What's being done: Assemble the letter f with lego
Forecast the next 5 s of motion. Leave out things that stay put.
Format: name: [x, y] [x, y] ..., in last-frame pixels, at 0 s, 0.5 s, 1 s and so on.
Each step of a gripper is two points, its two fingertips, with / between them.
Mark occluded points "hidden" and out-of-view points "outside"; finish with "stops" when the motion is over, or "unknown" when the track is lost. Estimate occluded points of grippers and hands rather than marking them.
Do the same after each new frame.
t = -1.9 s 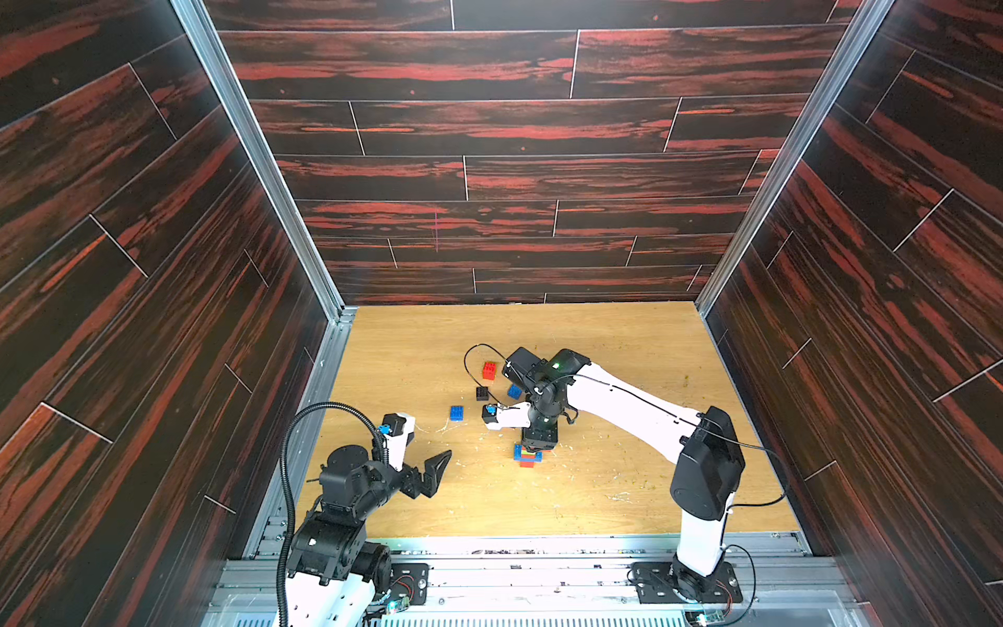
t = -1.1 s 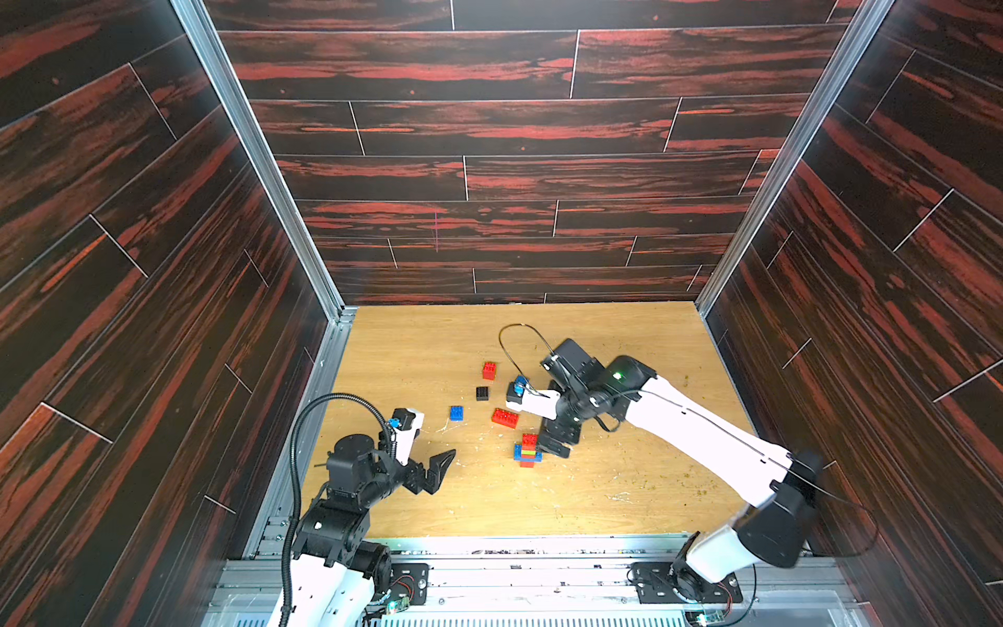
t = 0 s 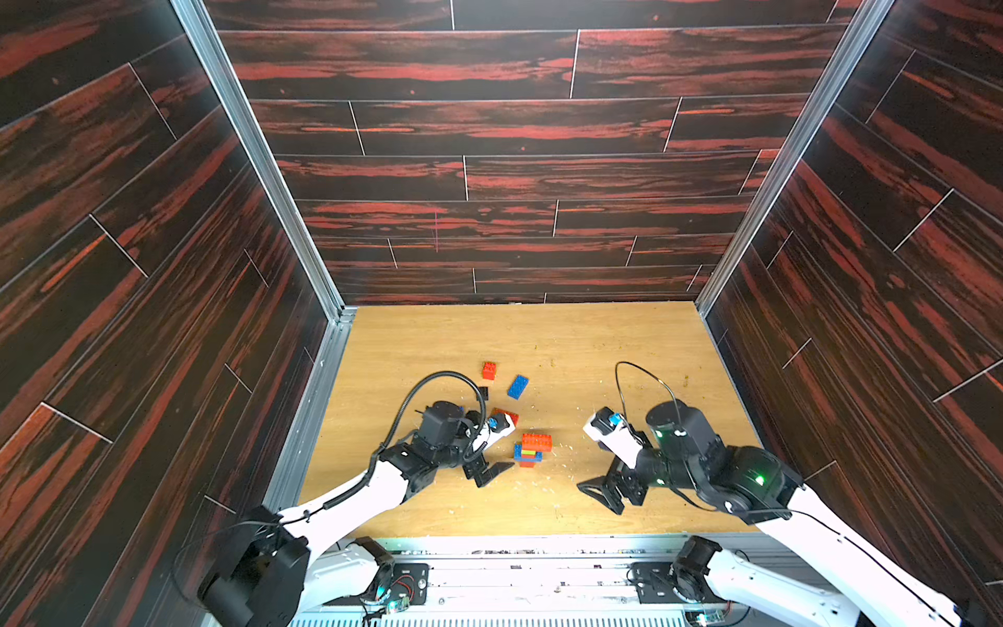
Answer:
multicolored lego assembly: [531, 450] [531, 450] [531, 450] [532, 449] [534, 448] [542, 432] [558, 413] [570, 403] [582, 396] [594, 386] [603, 380]
robot's left gripper: [495, 424]/[512, 463] [510, 433]/[522, 469] [518, 432]/[529, 464] [522, 440]/[528, 461] [523, 447]/[527, 461] [528, 438]/[533, 451] [549, 414]/[556, 424] [563, 409]/[570, 416] [575, 403]/[583, 406] [587, 396]/[594, 397] [601, 385]/[608, 384]
robot's right gripper: [578, 487]/[599, 447] [575, 492]/[597, 455] [575, 491]/[598, 456] [573, 492]/[596, 457] [573, 493]/[596, 458] [573, 488]/[597, 454] [577, 484]/[603, 450] [586, 469]/[617, 437] [586, 456]/[621, 429] stops

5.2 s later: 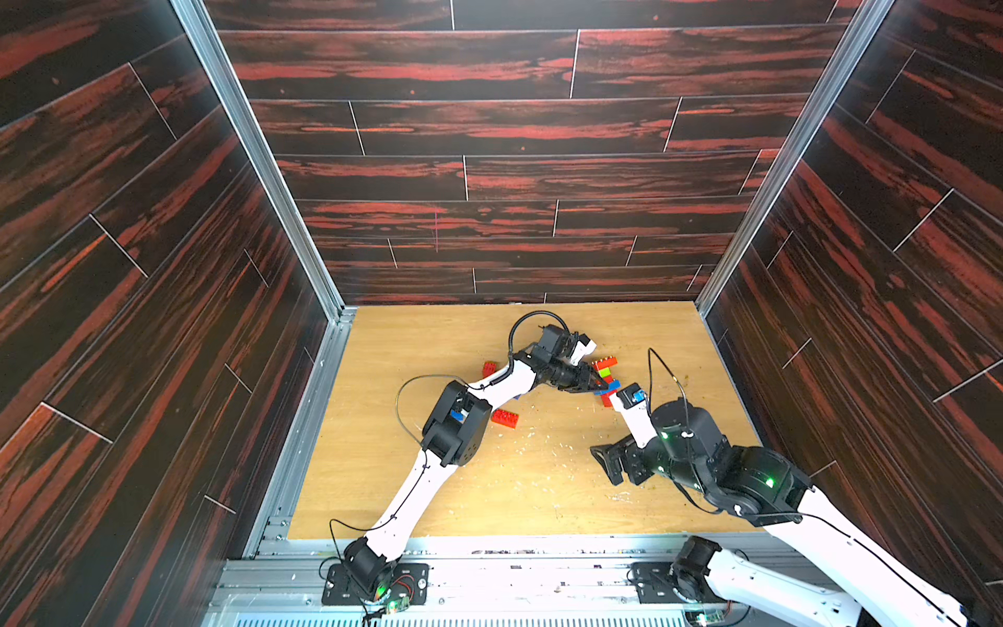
multicolored lego assembly: [605, 379] [603, 376] [601, 376] [600, 378] [597, 381] [594, 389] [593, 396] stops
robot's left gripper: [600, 386]/[608, 385] [599, 384]/[606, 381] [596, 382]/[602, 377] [596, 382]/[601, 377] [591, 389]/[597, 384] [586, 394]/[593, 389] [583, 395]/[592, 389] [577, 403]/[588, 398] [570, 405]/[584, 401] [535, 390]/[554, 393] [473, 380]/[499, 389]
robot's right gripper: [591, 450]/[629, 427] [588, 450]/[626, 427] [587, 450]/[625, 427] [585, 449]/[623, 426] [583, 449]/[621, 426] [581, 447]/[619, 424] [581, 447]/[619, 424] [579, 445]/[616, 422] [576, 446]/[613, 423] [576, 443]/[612, 418] [558, 440]/[591, 411]

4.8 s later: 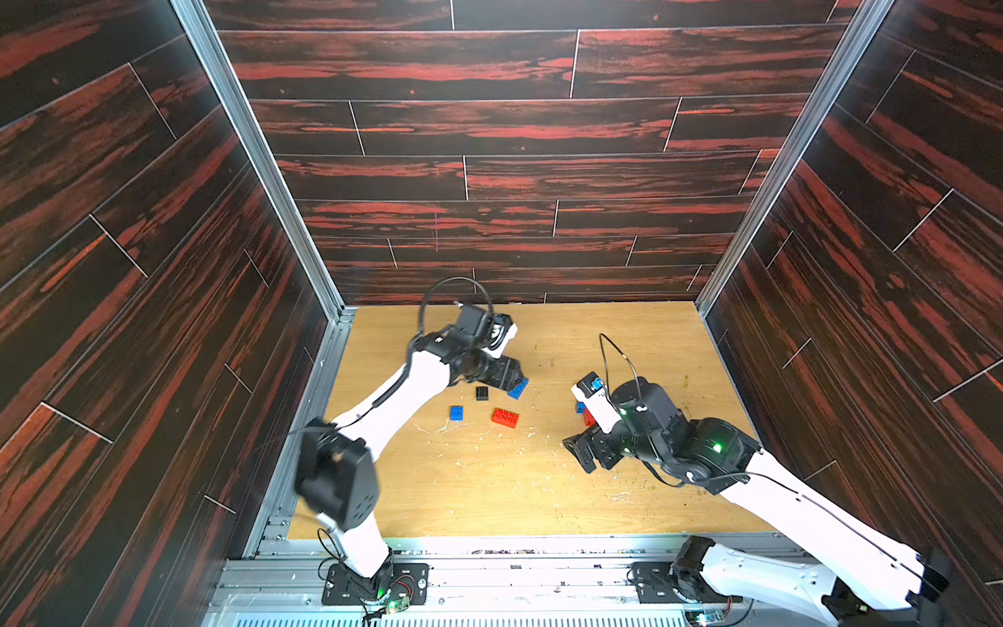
robot's left gripper: [498, 370]/[521, 378] [427, 398]/[461, 406] [376, 437]/[421, 448] [401, 452]/[438, 474] [409, 451]/[447, 470] [410, 447]/[448, 466] [417, 446]/[454, 471] stops
robot's right gripper: [564, 443]/[598, 415] [539, 425]/[572, 396] [518, 396]/[548, 372] [498, 389]/[521, 364] [484, 383]/[504, 360] [494, 372]/[509, 351] [493, 375]/[506, 355] [490, 377]/[502, 358] [486, 381]/[497, 363] stops

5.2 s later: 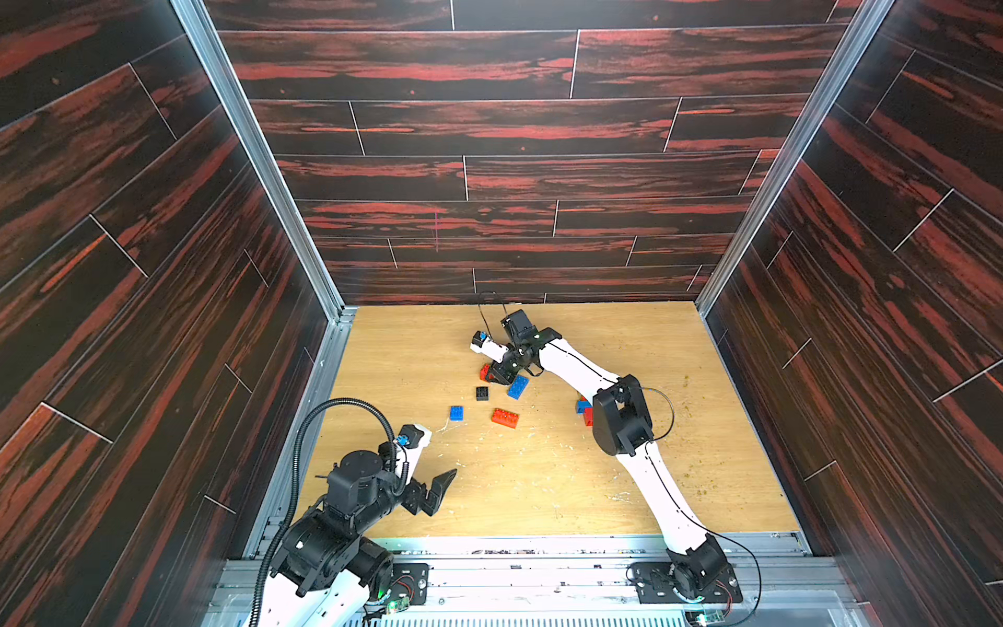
small red lego block: [486, 371] [489, 372] [496, 378] [514, 411] [516, 439] [512, 456] [509, 461] stops
robot's right gripper: [486, 378]/[492, 369] [489, 377]/[494, 370] [497, 381]/[503, 373] [515, 418]/[520, 407] [517, 447]/[519, 435] [515, 467]/[514, 453] [511, 469]/[510, 456] [511, 474]/[510, 456] [510, 474]/[511, 450] [497, 441]/[501, 417] [495, 421]/[502, 401]

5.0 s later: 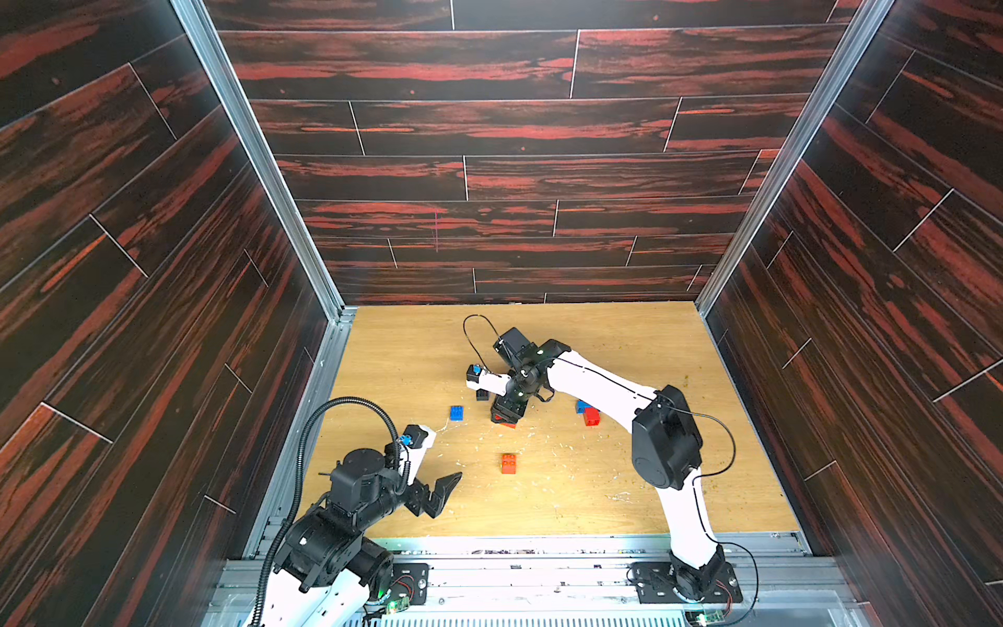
long red lego brick: [505, 417] [505, 417] [505, 417] [504, 417] [506, 416] [512, 420] [515, 435] [515, 449] [513, 452] stops
robot's right gripper: [494, 421]/[502, 401] [499, 426]/[508, 408] [502, 422]/[511, 406] [503, 418]/[508, 409] [503, 418]/[508, 409] [513, 419]/[517, 409] [515, 445]/[517, 433] [515, 459]/[516, 447] [512, 460]/[512, 447] stops

